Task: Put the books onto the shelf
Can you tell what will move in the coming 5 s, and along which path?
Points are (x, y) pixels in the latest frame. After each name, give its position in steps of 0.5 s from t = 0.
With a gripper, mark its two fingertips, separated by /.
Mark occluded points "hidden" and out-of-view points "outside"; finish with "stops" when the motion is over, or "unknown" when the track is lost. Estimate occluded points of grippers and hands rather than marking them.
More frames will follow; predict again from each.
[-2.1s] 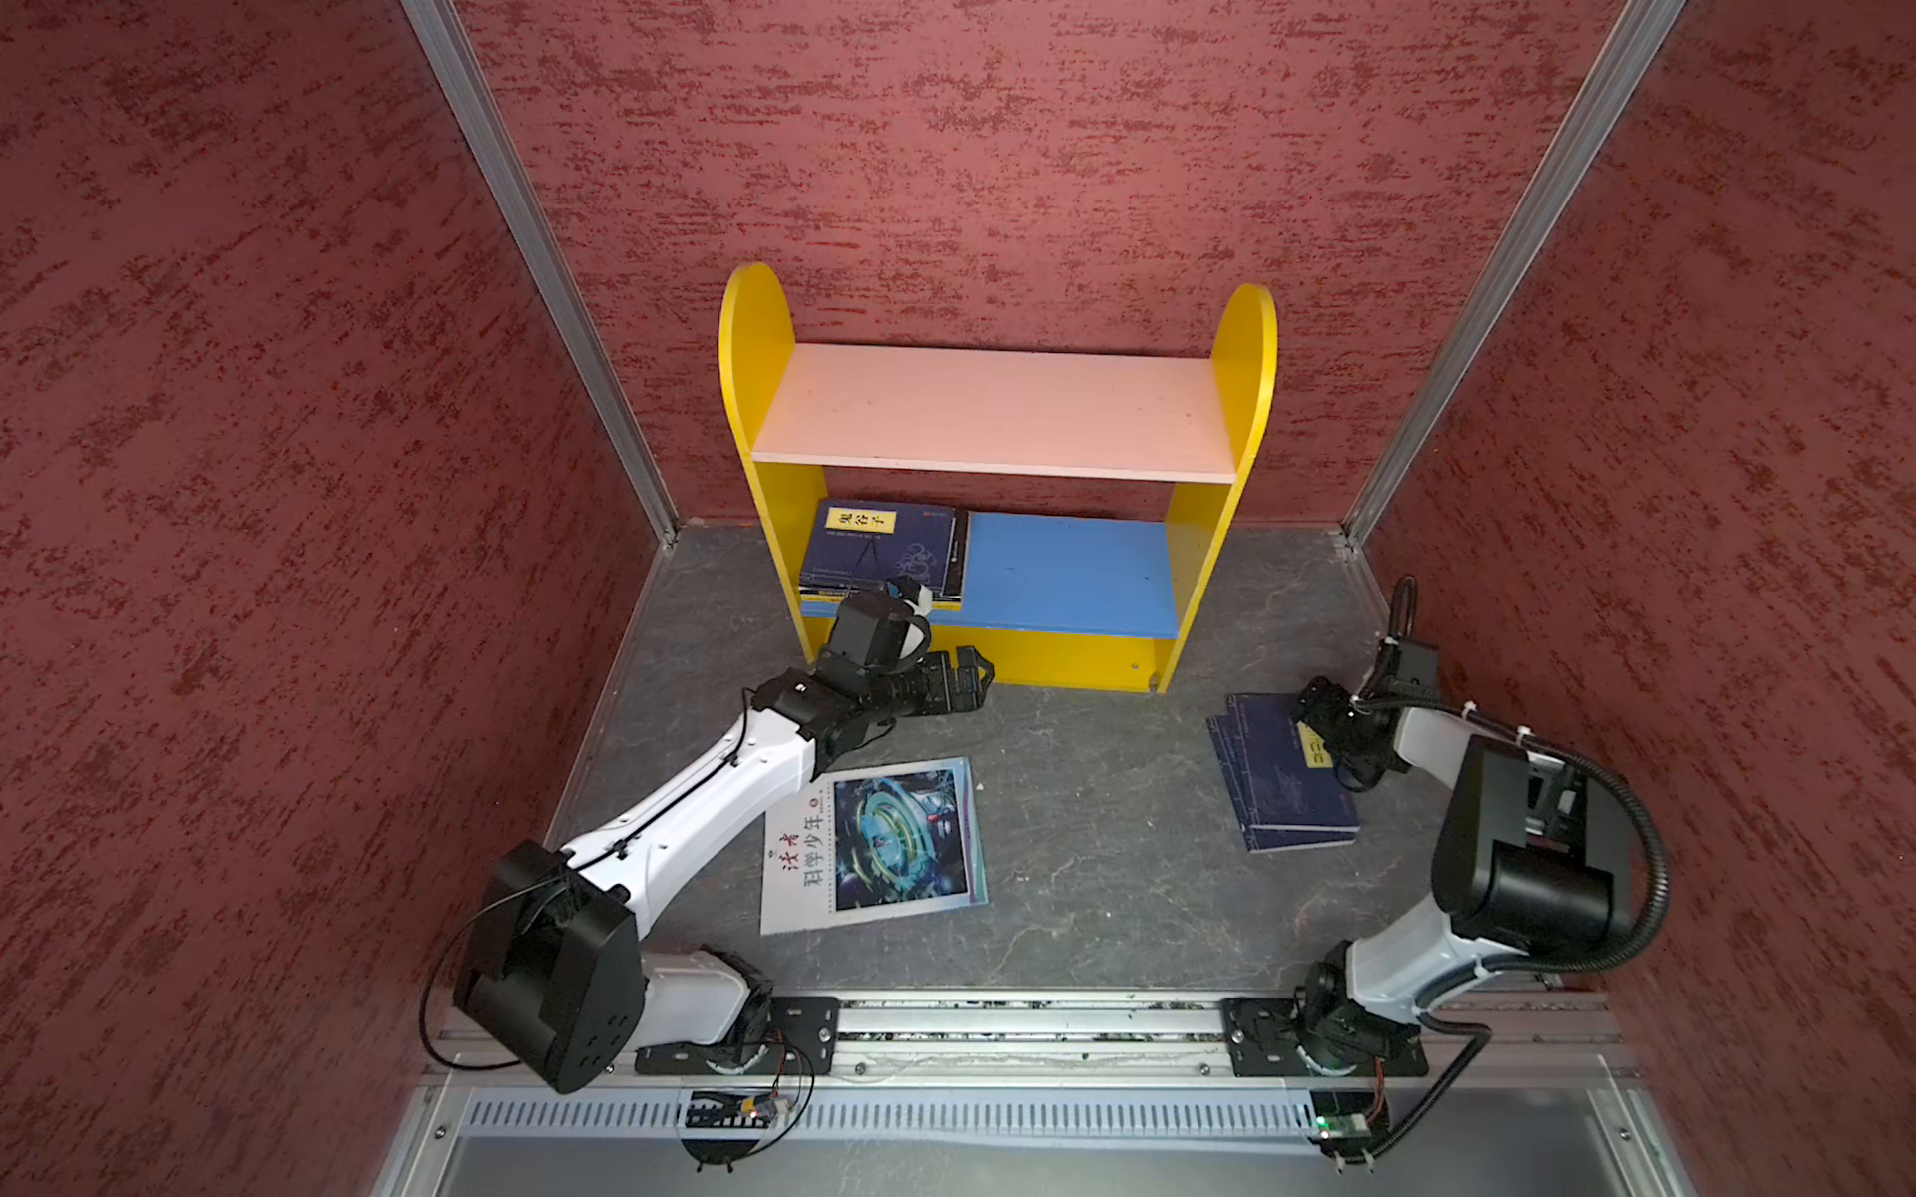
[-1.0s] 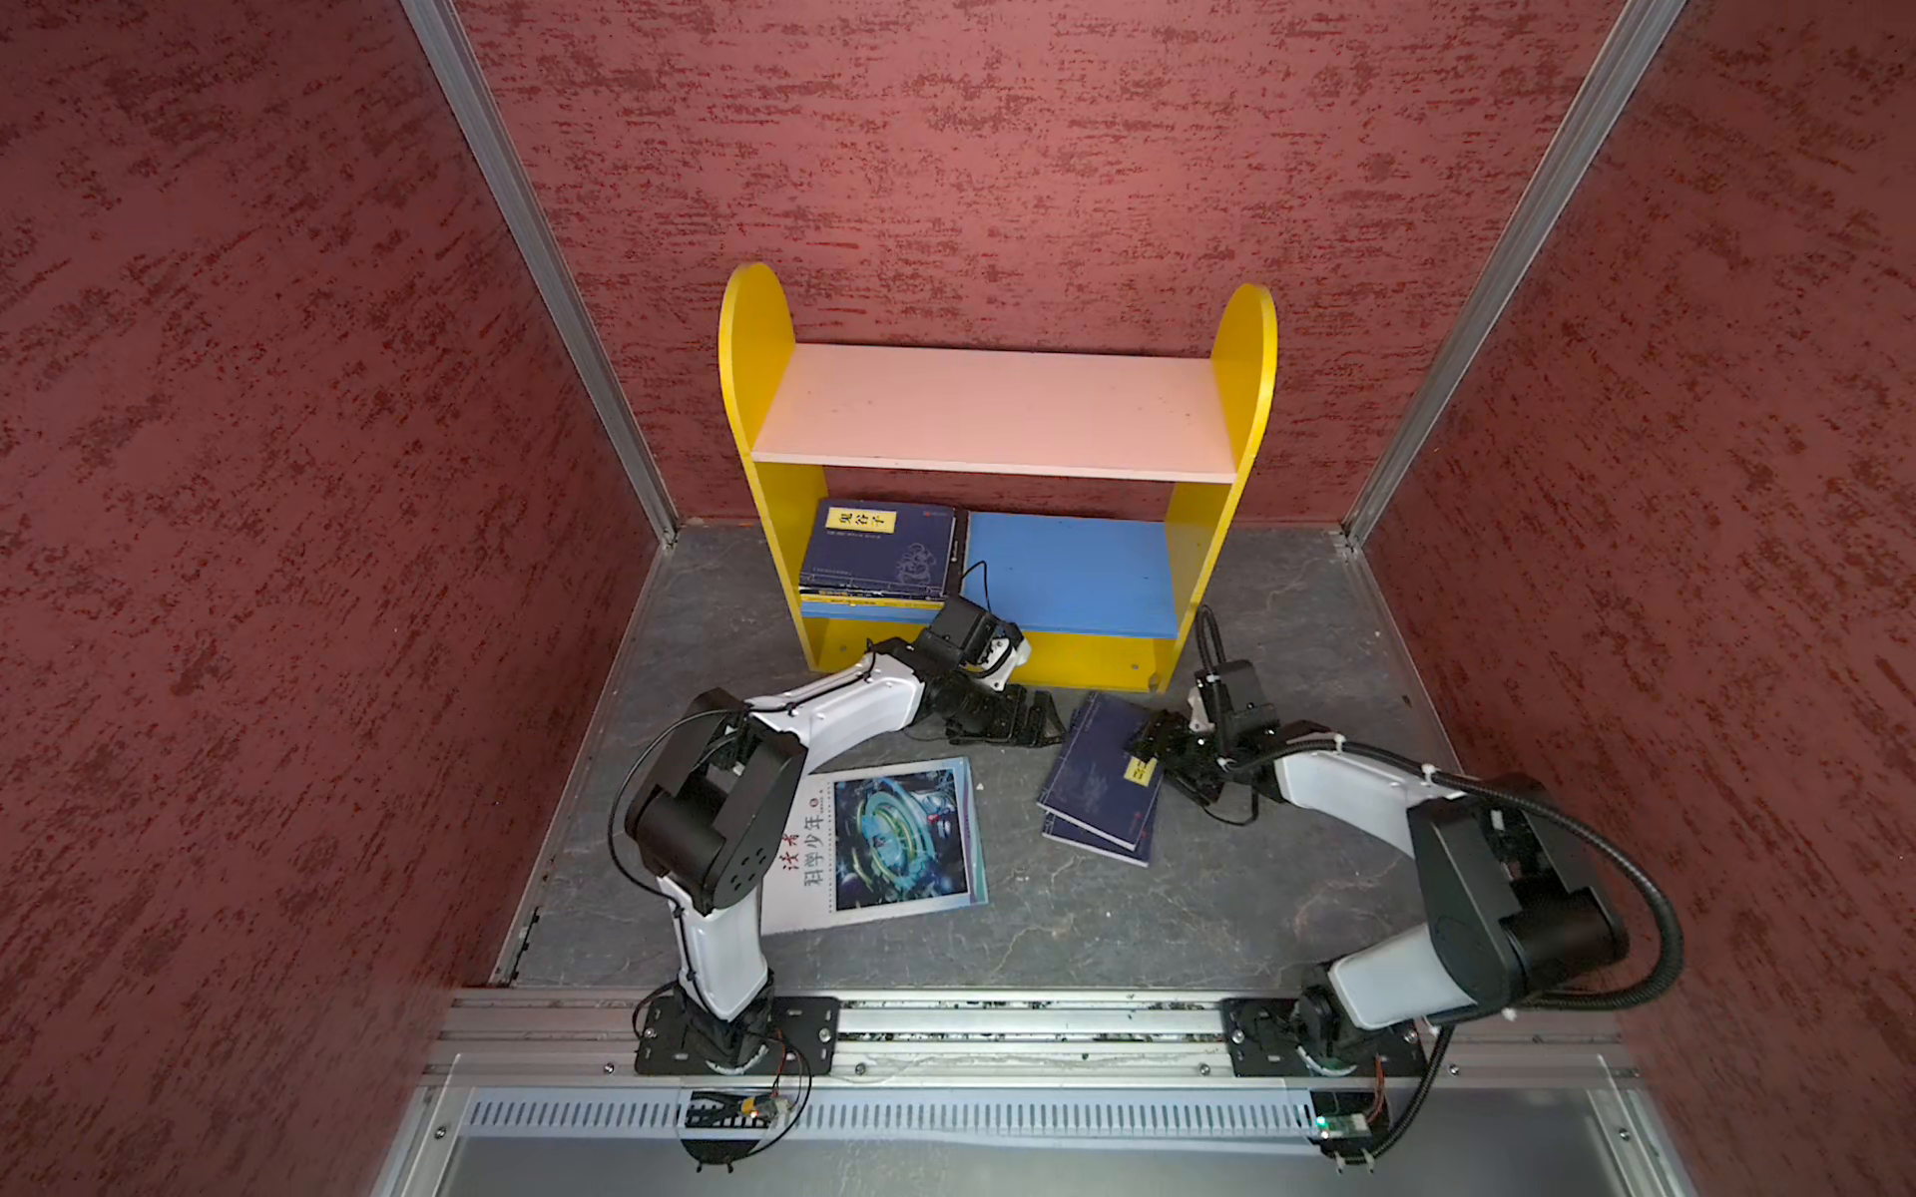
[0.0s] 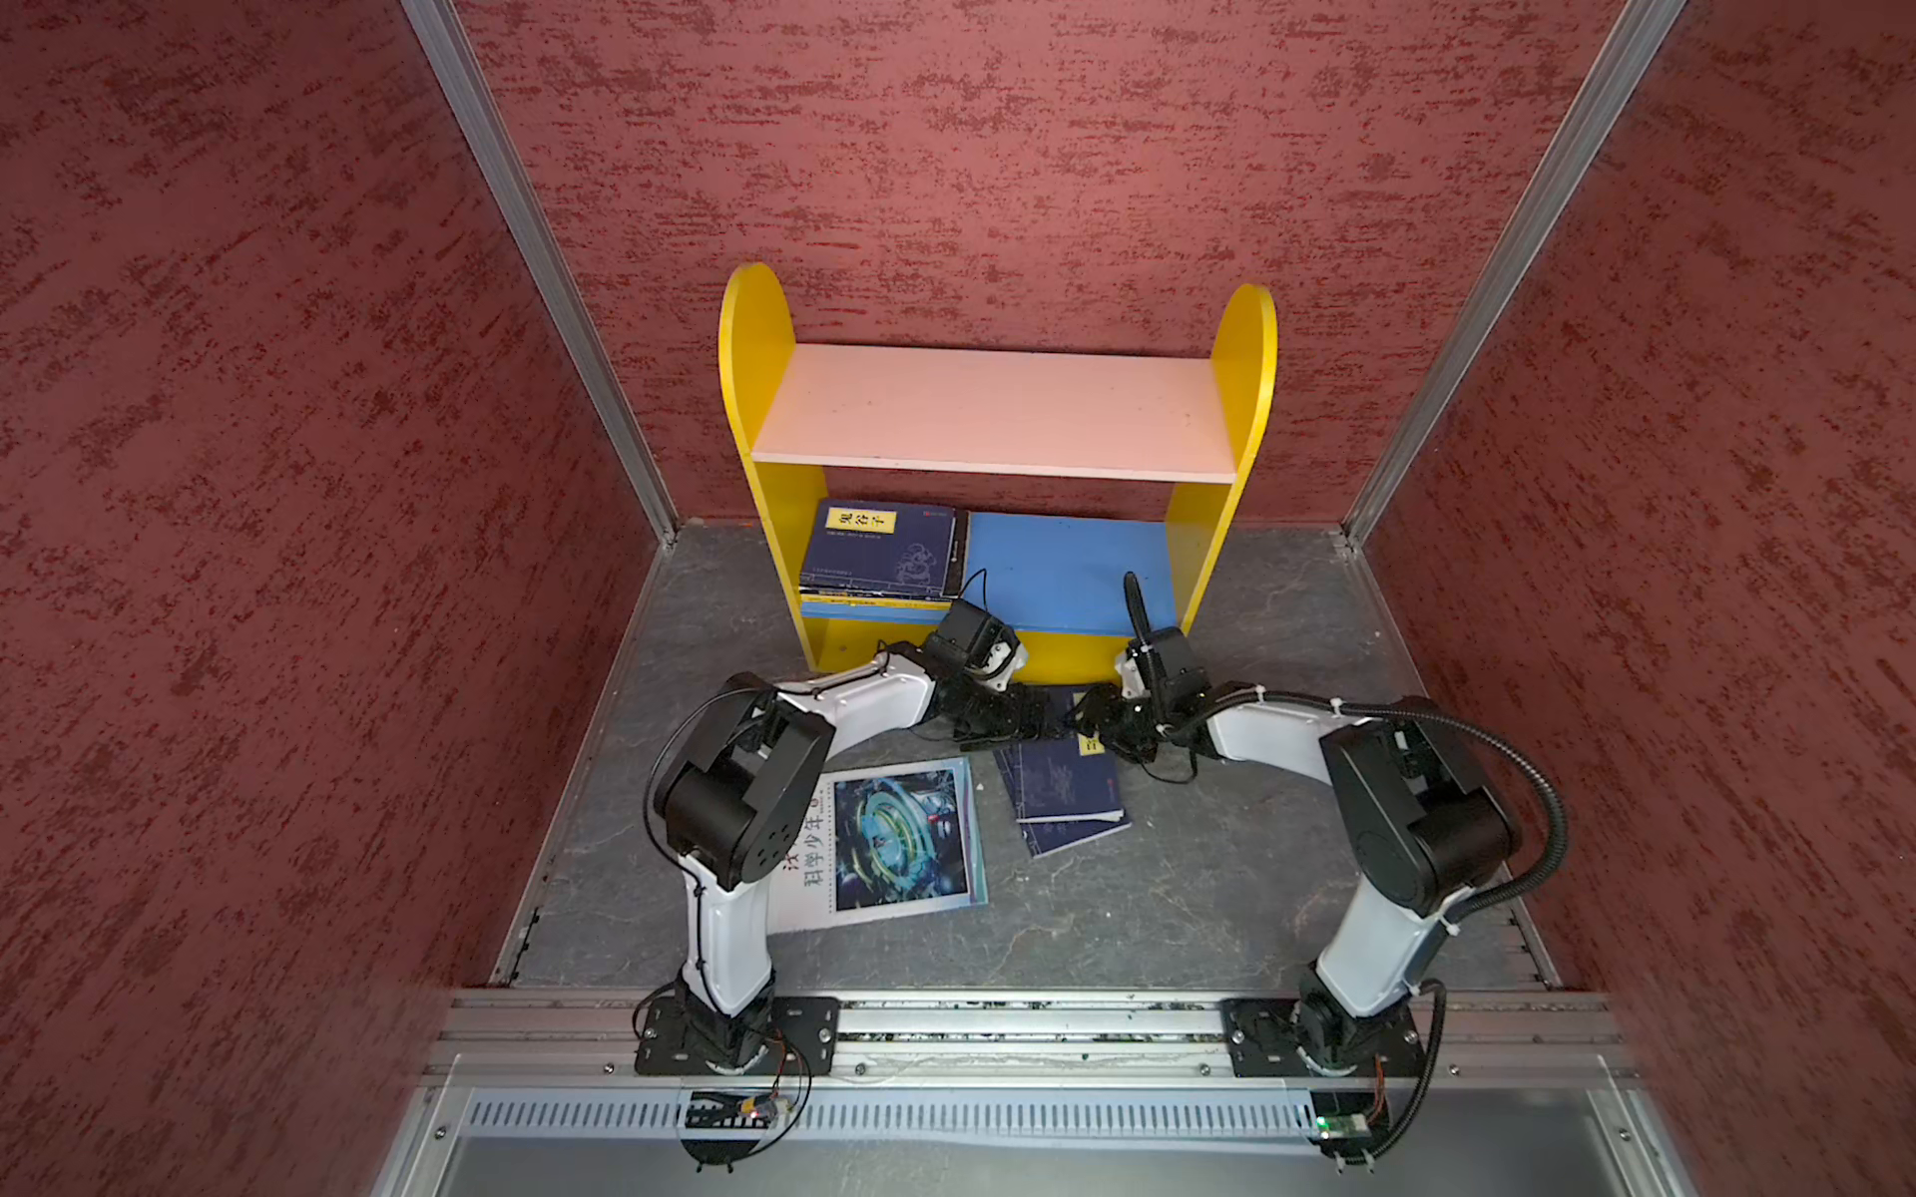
dark blue book with long yellow label: (1066, 754) (1052, 748) (1045, 748) (1040, 746) (1021, 713) (1005, 633) (969, 564) (936, 530) stops
robot's left gripper: (1015, 742)/(1065, 736) (1025, 700)/(1062, 687) (1017, 718)/(1045, 707) (1019, 724)/(1033, 720) (1022, 696)/(1028, 695) (977, 619)/(981, 617) (932, 562)/(935, 558) (906, 526)/(908, 521) (897, 517)/(898, 512) (900, 506)/(901, 501) (875, 538)/(885, 501)
robot's right gripper: (1061, 726)/(1088, 743) (1043, 724)/(1068, 742) (1037, 721)/(1061, 740) (1036, 718)/(1063, 740) (1053, 706)/(1091, 738) (1064, 634)/(1098, 665) (1057, 573)/(1074, 604) (1018, 561)/(1024, 590) (967, 537)/(968, 554) stops

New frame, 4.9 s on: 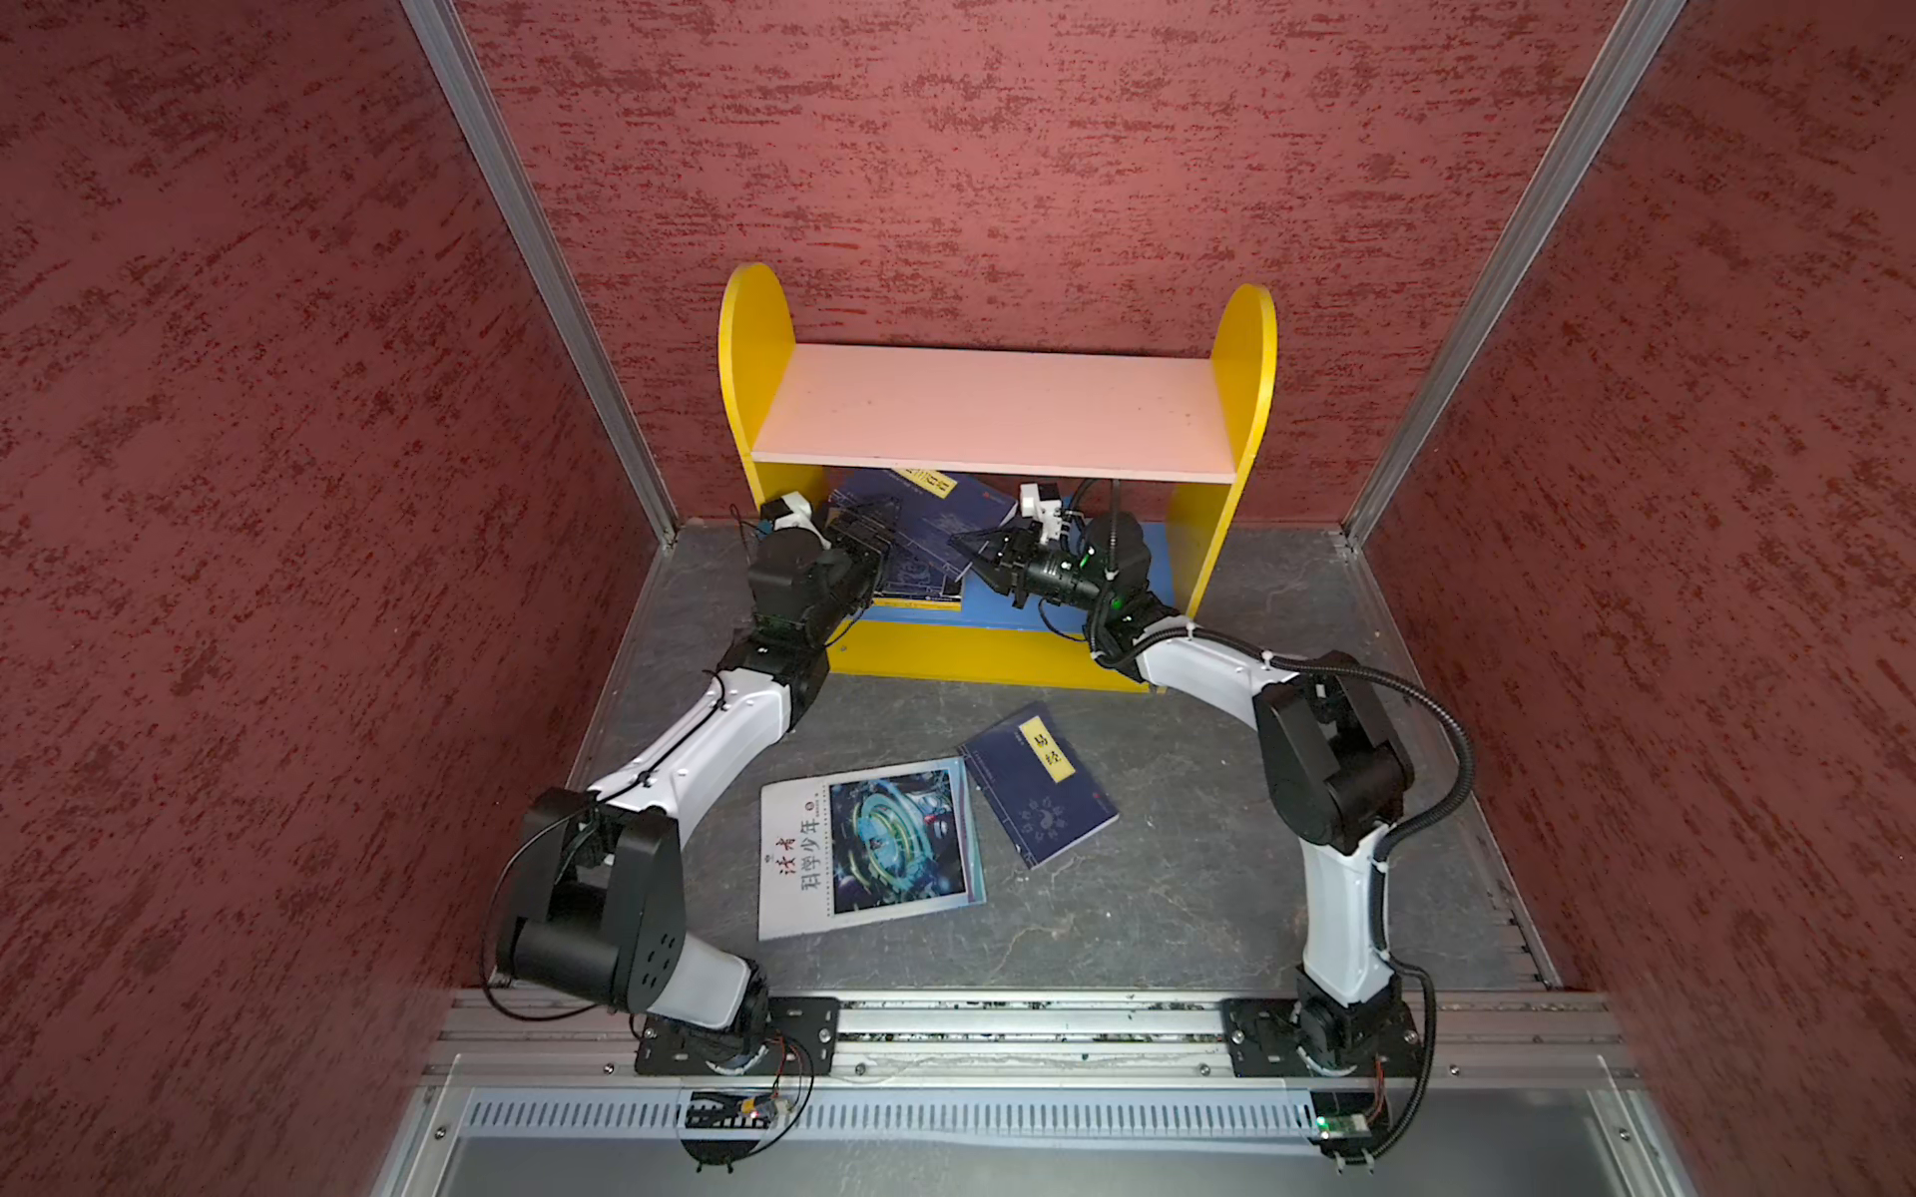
dark blue book with long yellow label: (922, 521) (927, 534) (920, 546) (922, 535) (907, 525) (896, 521) (887, 523) (882, 533) stops
robot's left gripper: (888, 528)/(897, 498) (849, 578)/(863, 540) (866, 570)/(872, 551) (872, 550)/(873, 545) (858, 536)/(859, 531) (849, 547)/(855, 524) (746, 589)/(782, 534) (712, 639)/(744, 579) (734, 622)/(765, 569) (786, 624)/(820, 576) (788, 611)/(821, 560)
robot's right gripper: (957, 537)/(957, 540) (973, 553)/(973, 557) (971, 566)/(971, 570) (972, 547)/(971, 562) (962, 544)/(963, 557) (954, 536)/(954, 540) (941, 535)/(942, 539) (936, 547)/(938, 550) (925, 551)/(928, 554) stops

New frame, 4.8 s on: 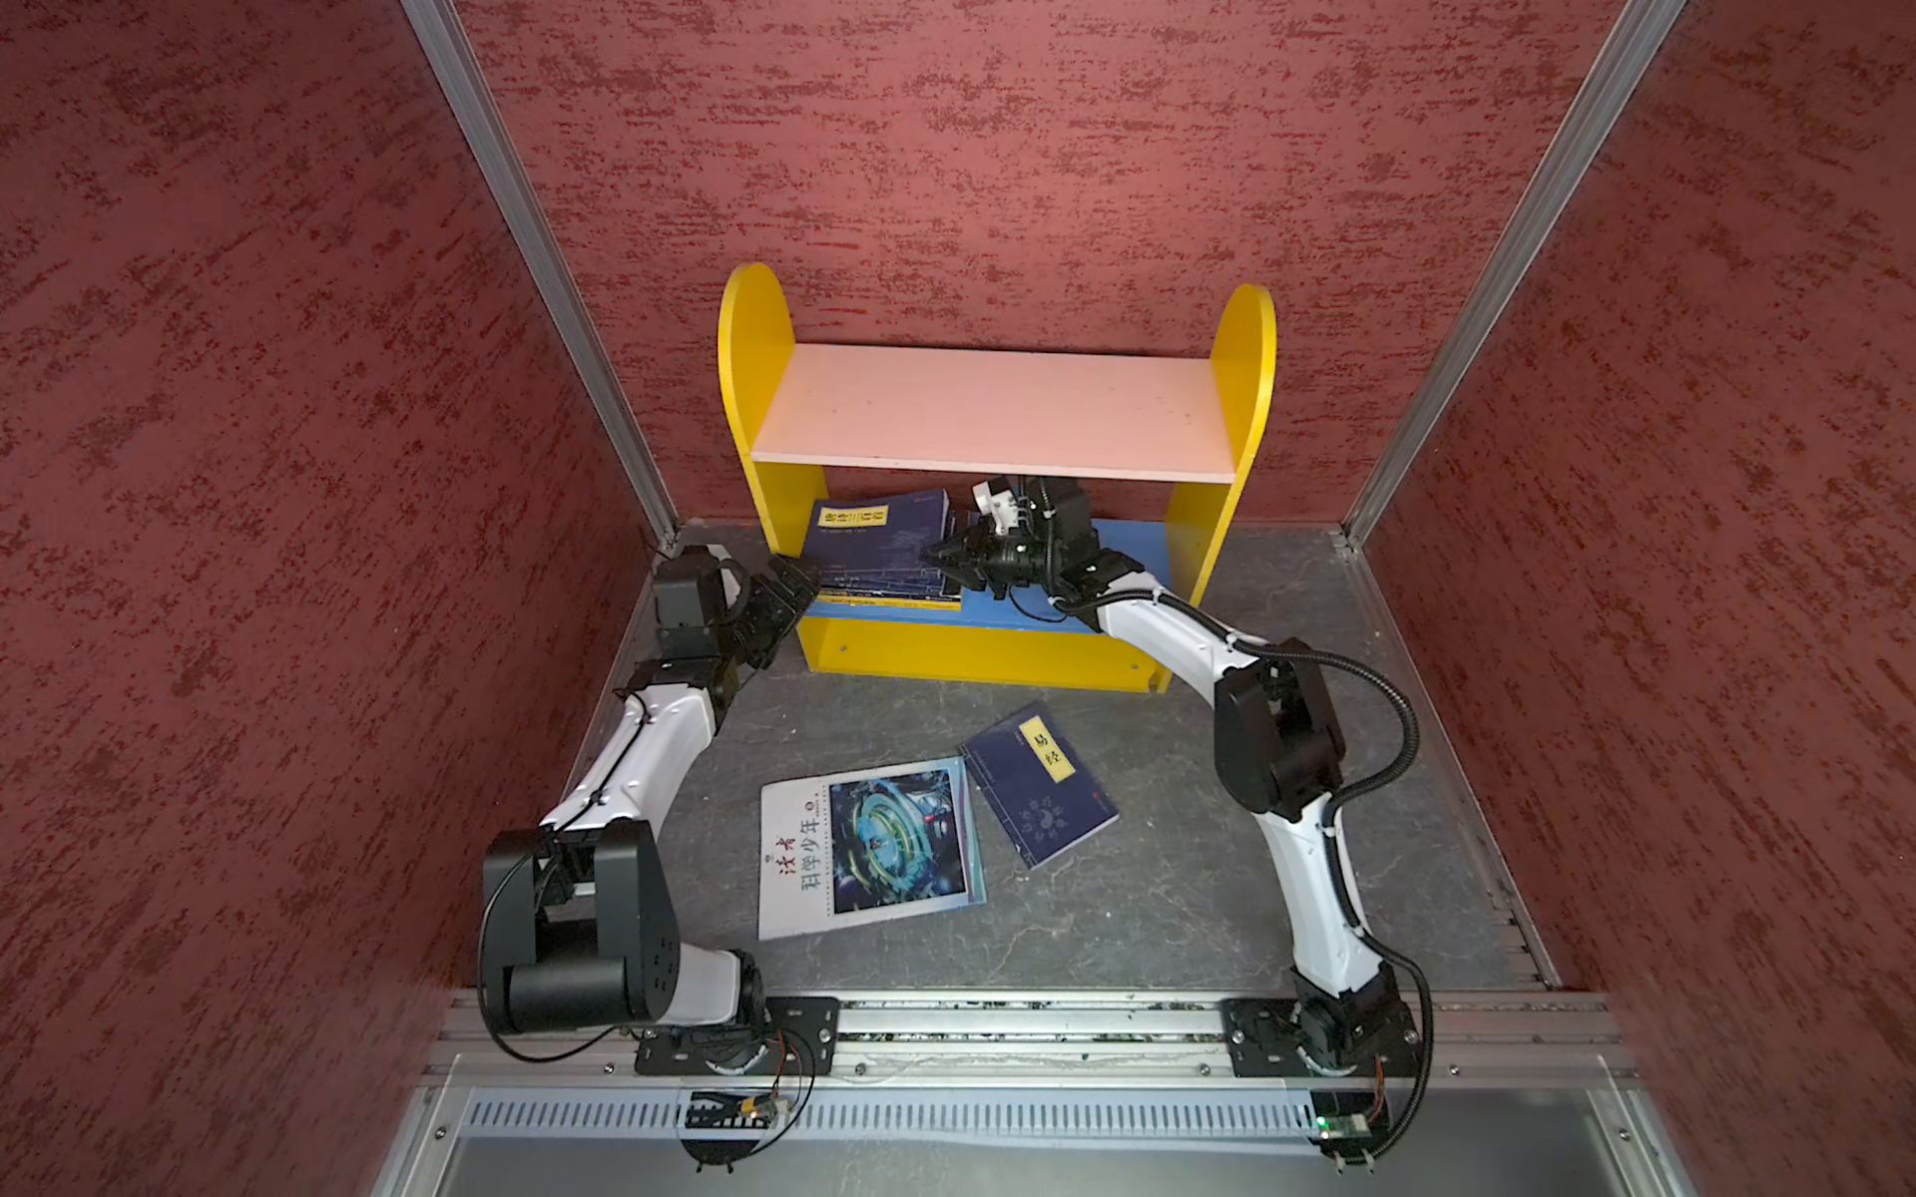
robot's left gripper: (787, 616)/(821, 566) (792, 623)/(827, 571) (788, 627)/(824, 573) (787, 626)/(823, 572) (785, 625)/(821, 571) (784, 625)/(820, 571) (780, 626)/(816, 571) (774, 622)/(810, 568) (778, 599)/(814, 548) (820, 601)/(864, 566) (911, 720)/(965, 702)
robot's right gripper: (922, 555)/(924, 558) (922, 557)/(924, 560) (922, 553)/(935, 565) (941, 555)/(951, 563) (946, 560)/(956, 566) (937, 539)/(954, 550) (939, 535)/(953, 544) (933, 535)/(948, 543) (930, 533)/(947, 542) (964, 580)/(995, 587) (1035, 656)/(1080, 663)

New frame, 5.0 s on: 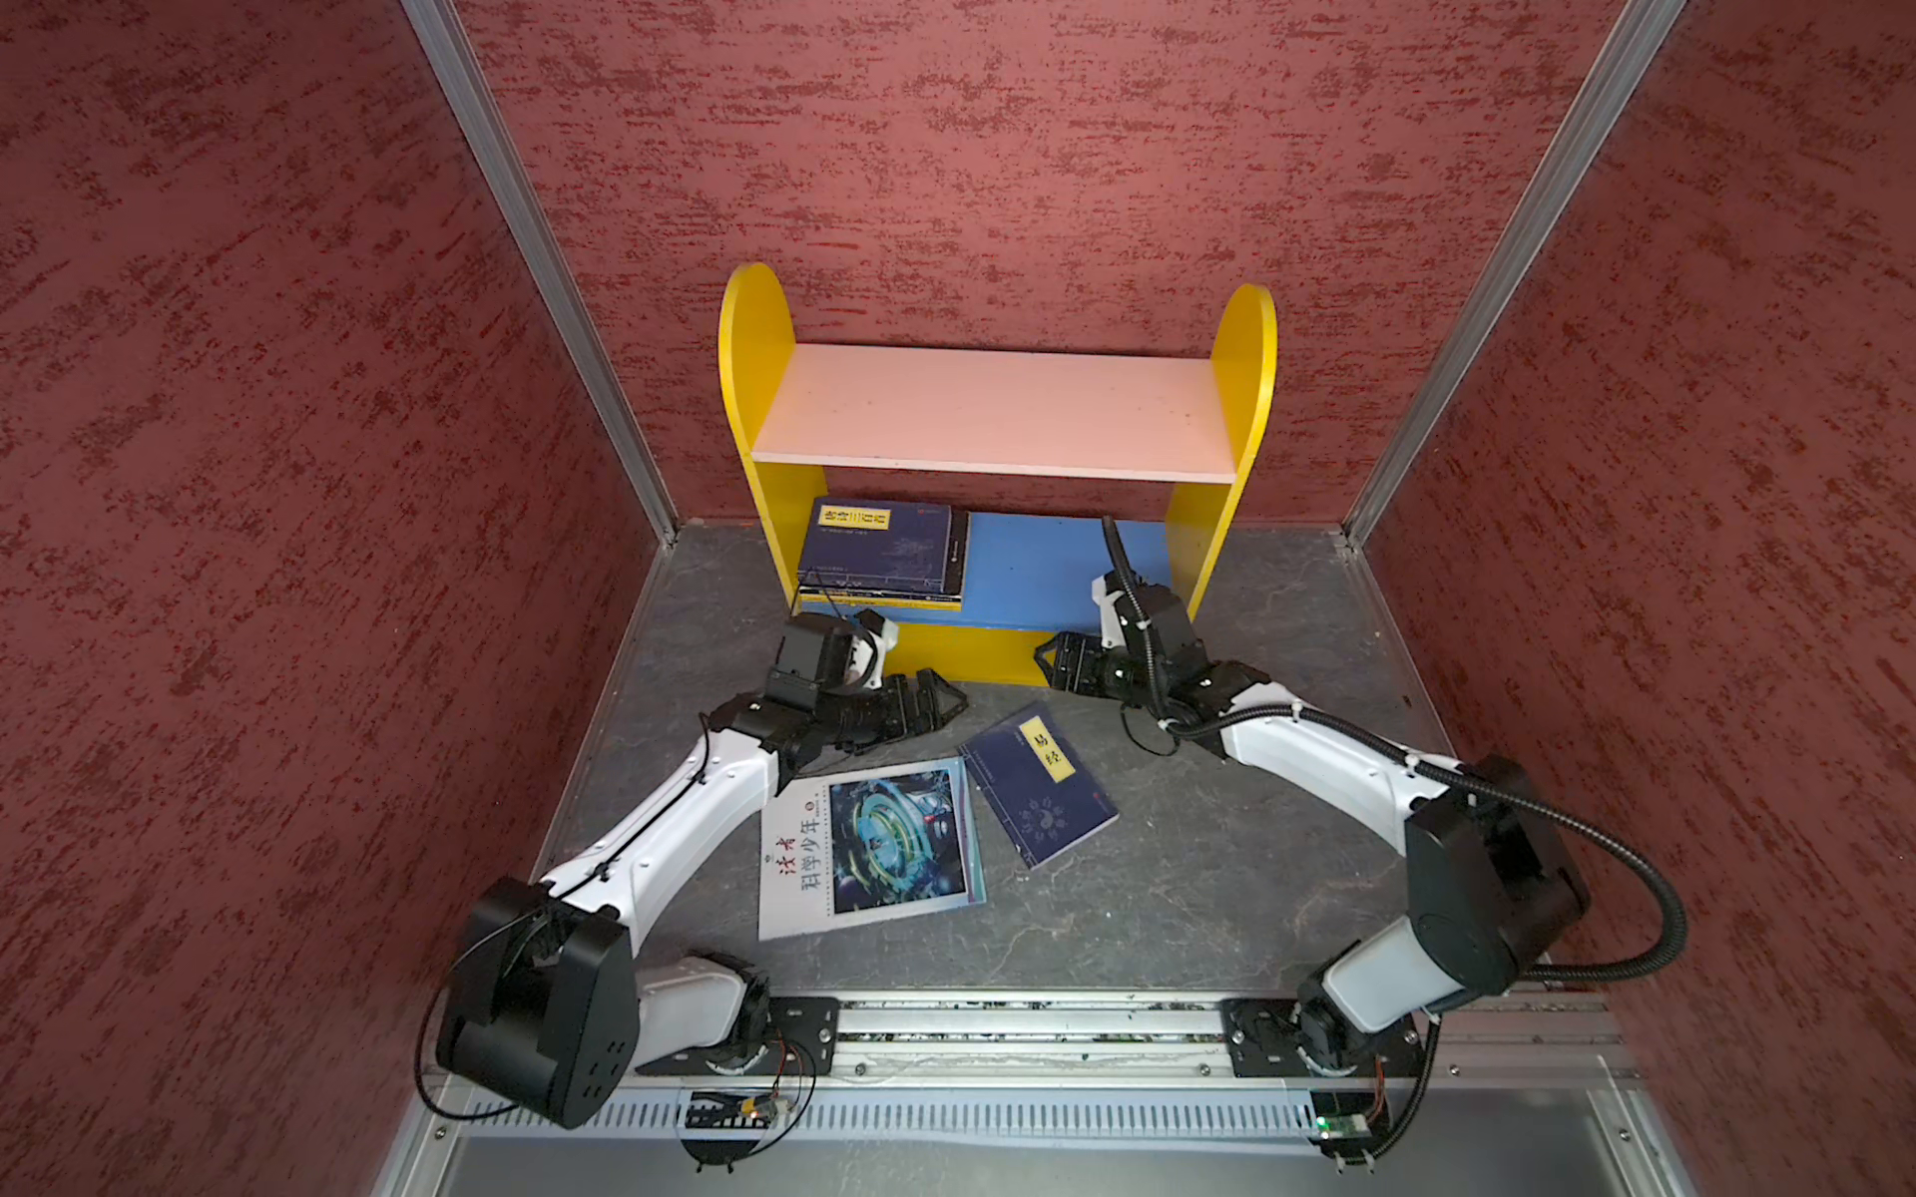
dark blue book with short yellow label: (1039, 787) (1043, 786) (1048, 785) (1046, 784) (1033, 784) (1027, 771) (1015, 751) (1013, 750) (1003, 745) (979, 742) (970, 744)
robot's left gripper: (911, 720)/(965, 702) (966, 808)/(1027, 804) (987, 794)/(1049, 788) (990, 774)/(1051, 766) (983, 762)/(1032, 741) (1001, 733)/(1032, 713) (1023, 708)/(1047, 686) (1018, 717)/(1059, 695) (995, 728)/(1041, 707) (962, 736)/(1005, 710) (961, 721)/(988, 708)
robot's right gripper: (1035, 656)/(1080, 663) (1047, 698)/(1107, 706) (1036, 734)/(1084, 732) (1038, 749)/(1074, 744) (1046, 760)/(1075, 759) (1047, 756)/(1075, 757) (1025, 755)/(1049, 759) (1014, 735)/(1038, 739) (1008, 733)/(1031, 739) (974, 714)/(997, 722) (971, 707)/(993, 714)

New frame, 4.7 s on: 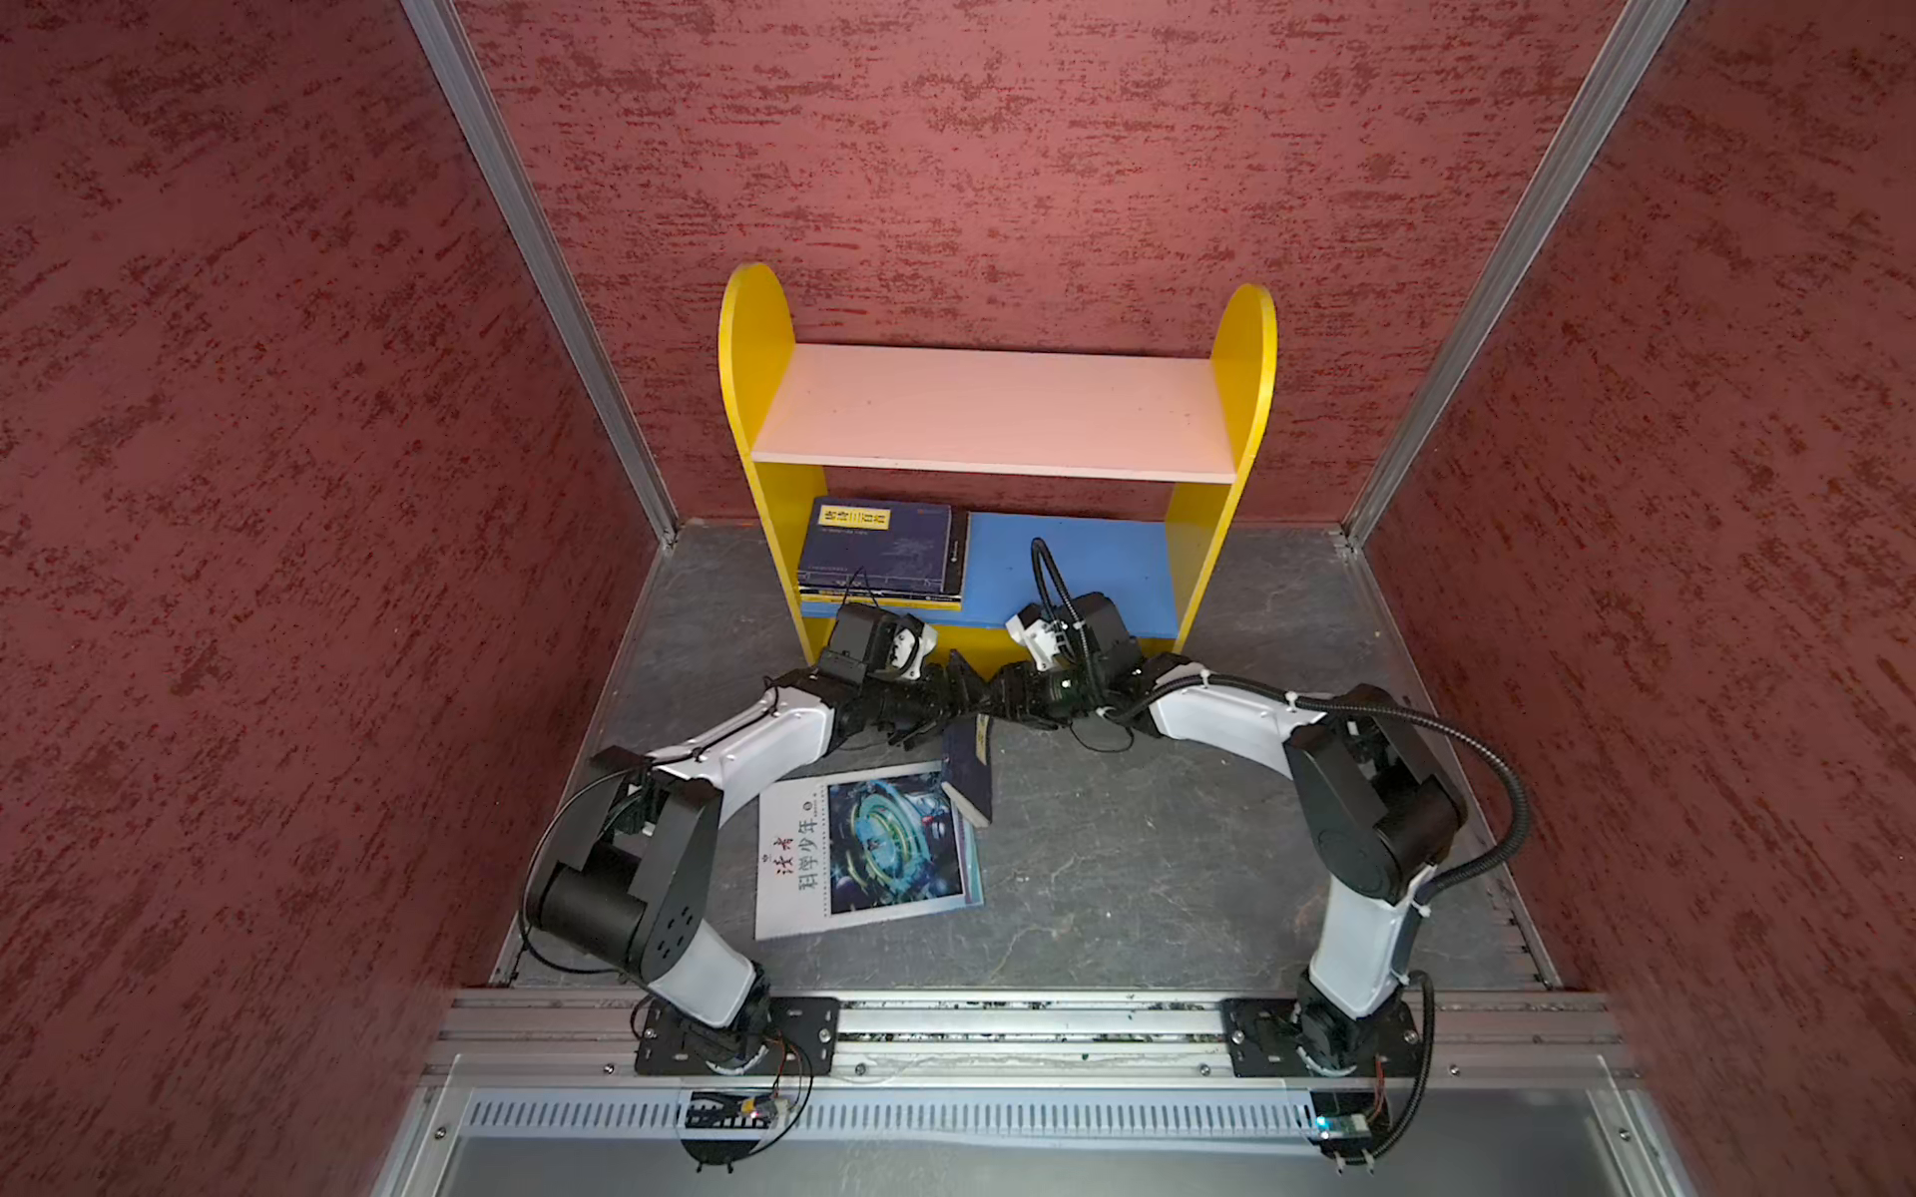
dark blue book with short yellow label: (967, 742) (972, 746) (976, 749) (976, 728) (968, 670) (938, 570) (912, 524) (908, 515) (910, 512) (908, 523) (910, 548)
robot's left gripper: (960, 724)/(996, 702) (960, 723)/(984, 713) (958, 724)/(973, 719) (962, 738)/(967, 736) (947, 681)/(951, 679) (914, 560)/(916, 556) (878, 511)/(879, 506) (881, 499)/(882, 494) (883, 507)/(886, 494) (855, 565)/(867, 520) (867, 576)/(876, 548)
robot's right gripper: (971, 704)/(993, 710) (968, 711)/(990, 718) (971, 712)/(993, 718) (989, 700)/(1015, 711) (1035, 598)/(1077, 623) (1031, 554)/(1061, 587) (976, 524)/(991, 555) (934, 519)/(939, 539) (935, 525)/(935, 528) (949, 536)/(949, 539) (957, 570)/(958, 573)

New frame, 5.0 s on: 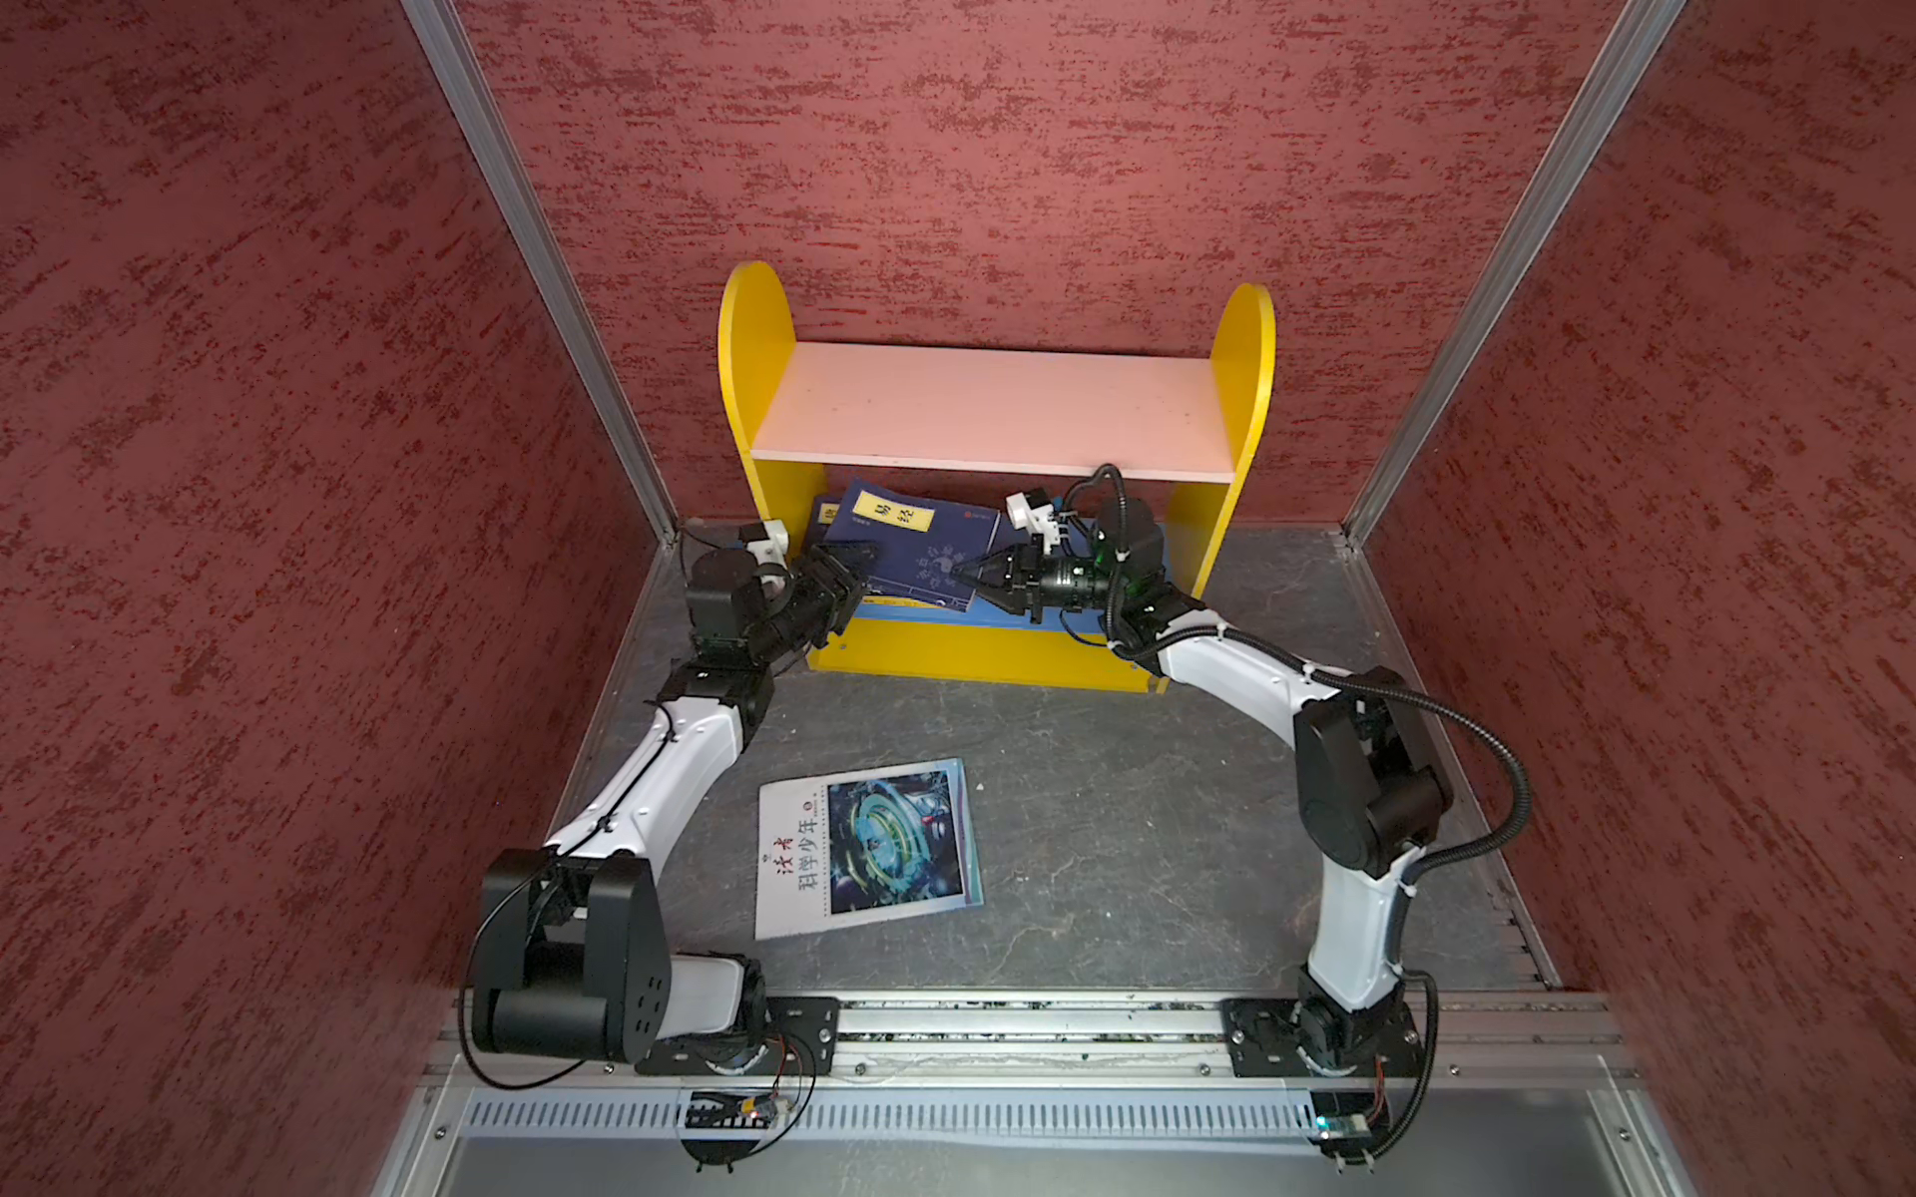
dark blue book with short yellow label: (910, 548) (908, 539) (906, 530) (904, 521) (880, 506) (885, 519) (889, 533) (888, 525) stops
robot's left gripper: (867, 576)/(876, 548) (877, 544)/(878, 539) (872, 517)/(873, 513) (853, 546)/(868, 501) (725, 614)/(750, 556) (722, 640)/(743, 580) (737, 639)/(759, 580) (747, 640)/(770, 582) (762, 642)/(788, 584) (775, 629)/(805, 574) (779, 625)/(810, 570)
robot's right gripper: (957, 570)/(958, 573) (961, 554)/(962, 562) (959, 533)/(959, 543) (953, 528)/(954, 532) (926, 516)/(928, 519) (928, 527)/(932, 531) (937, 544)/(939, 549) (948, 519)/(950, 524) (937, 507)/(939, 512) stops

